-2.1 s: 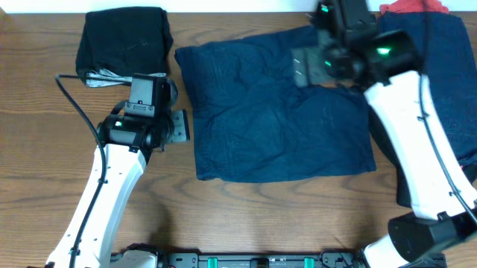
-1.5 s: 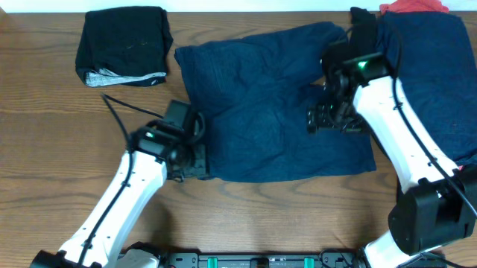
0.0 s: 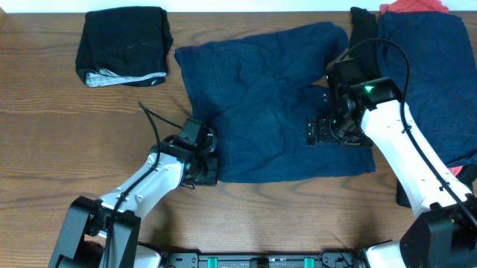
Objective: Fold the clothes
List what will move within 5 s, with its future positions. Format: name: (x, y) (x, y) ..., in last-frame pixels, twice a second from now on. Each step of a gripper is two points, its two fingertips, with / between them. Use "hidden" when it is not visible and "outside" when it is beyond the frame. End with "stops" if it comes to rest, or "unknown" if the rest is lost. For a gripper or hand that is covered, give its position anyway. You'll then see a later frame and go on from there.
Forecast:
navy blue shorts: (267, 108) (259, 112) (252, 116) (247, 117) (247, 117) (245, 117) (241, 115) (246, 121) (251, 126) (256, 128) (258, 121)
robot's left gripper: (206, 177)/(215, 177) (201, 163)/(201, 163) (174, 144)/(175, 144) (166, 140)/(167, 140) (166, 142)/(167, 141) (167, 147)/(167, 147) (161, 160)/(162, 160) (166, 183)/(167, 183) (157, 141)/(157, 140) (171, 101)/(172, 101) (176, 94)/(177, 93)
robot's right gripper: (310, 140)/(349, 142) (315, 151)/(348, 153) (313, 181)/(343, 183) (291, 207)/(319, 207) (288, 211)/(312, 213) (304, 211)/(304, 211) (346, 159)/(346, 159) (363, 173)/(363, 173) (346, 120)/(346, 120) (330, 99)/(330, 99) (325, 90)/(325, 90)

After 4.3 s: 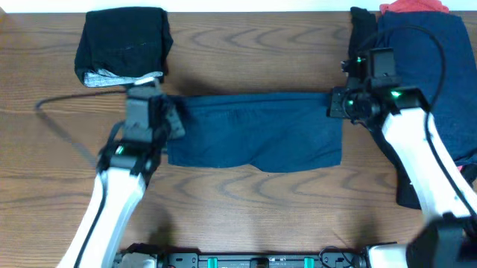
navy blue shorts: (255, 130) (257, 123) (256, 120) (254, 119) (252, 119) (258, 120) (261, 121) (247, 123) (243, 123) (250, 118) (260, 115)
robot's left gripper: (166, 111)/(166, 111) (176, 94)/(176, 94) (154, 96)/(187, 88) (134, 112)/(166, 102) (144, 117)/(173, 111) (168, 122)/(193, 120) (187, 127)/(188, 127) (174, 127)/(174, 127) (155, 111)/(156, 111) (176, 109)/(177, 109) (244, 95)/(245, 96)
robot's right gripper: (333, 103)/(333, 103) (326, 90)/(326, 90) (309, 86)/(340, 88) (319, 99)/(324, 99) (311, 116)/(314, 116) (311, 115)/(314, 115) (310, 115)/(313, 115) (299, 117)/(301, 117) (291, 117)/(294, 117) (283, 117)/(285, 117) (282, 117)/(285, 117)

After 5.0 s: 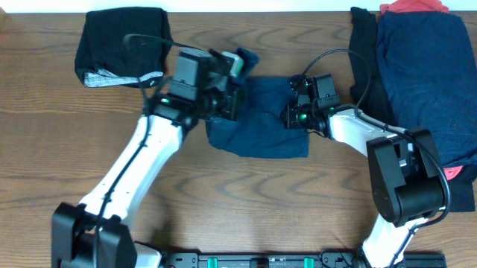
navy blue shorts: (259, 115) (262, 116) (261, 116) (261, 116) (259, 117) (268, 121) (280, 123) (282, 123) (282, 123) (282, 123) (274, 115)
robot's left gripper: (242, 95)/(243, 95) (264, 101)/(265, 101) (256, 96)/(282, 103) (230, 88)/(260, 90) (167, 84)/(198, 75) (165, 85)/(197, 77) (162, 88)/(194, 80) (195, 91)/(229, 94) (252, 121)/(255, 123) (274, 141)/(275, 141) (252, 126)/(252, 126)
robot's right gripper: (282, 117)/(285, 117) (282, 116)/(284, 117) (299, 98)/(302, 99) (308, 95)/(325, 100) (276, 109)/(289, 110) (289, 116)/(289, 116) (308, 125)/(310, 125) (303, 95)/(330, 100) (343, 87)/(370, 98) stops

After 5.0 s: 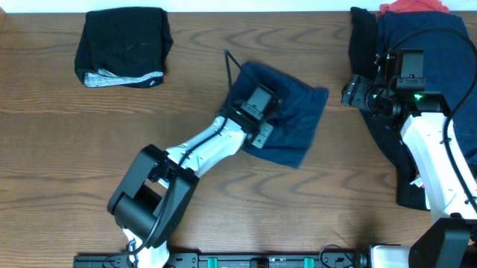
navy blue shorts: (274, 115) (244, 112) (235, 112) (235, 112) (235, 112) (234, 108) (223, 94) (207, 69) (190, 43) (163, 43) (136, 43)
robot's left gripper: (252, 126)/(252, 126) (205, 107)/(206, 107) (224, 103)/(241, 121) (240, 122)/(248, 147) (243, 128)/(248, 153) (252, 132)/(252, 133) (234, 113)/(234, 114) (205, 61)/(206, 62) (175, 26)/(175, 27) outside (105, 10)/(106, 11)

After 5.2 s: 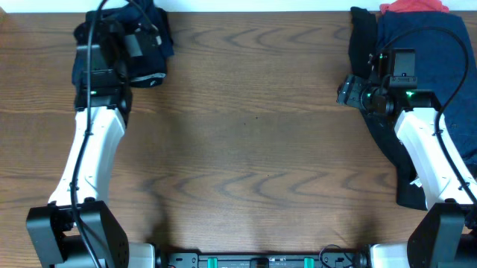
navy blue shorts: (125, 43) (123, 46) (121, 48) (120, 46) (121, 45) (121, 45) (121, 46) (119, 46) (113, 49) stops
robot's left gripper: (107, 21)/(108, 22) (106, 22)/(107, 23) (114, 15)/(120, 26) outside (74, 28)/(114, 21) (77, 42)/(113, 33) (58, 36)/(90, 24) (53, 48)/(84, 34) (95, 10)/(130, 3) (121, 33)/(153, 29) (110, 2)/outside
robot's right gripper: (340, 89)/(366, 98) (340, 90)/(367, 99) (340, 91)/(367, 100) (340, 91)/(367, 100) (337, 91)/(364, 100) (337, 91)/(364, 100) (337, 97)/(364, 106) (337, 96)/(363, 104) (332, 96)/(359, 104) (332, 96)/(359, 104) (328, 82)/(364, 86)

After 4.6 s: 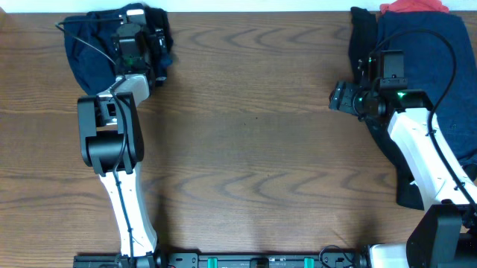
robot's left gripper: (125, 32)/(156, 28) outside outside outside outside outside outside outside outside (60, 4)/outside (77, 73)/(128, 67)
robot's right gripper: (332, 95)/(359, 103) (330, 79)/(366, 80) (331, 90)/(373, 85) (325, 116)/(363, 115) (331, 91)/(376, 77) (322, 154)/(361, 139) (322, 161)/(360, 147) stops

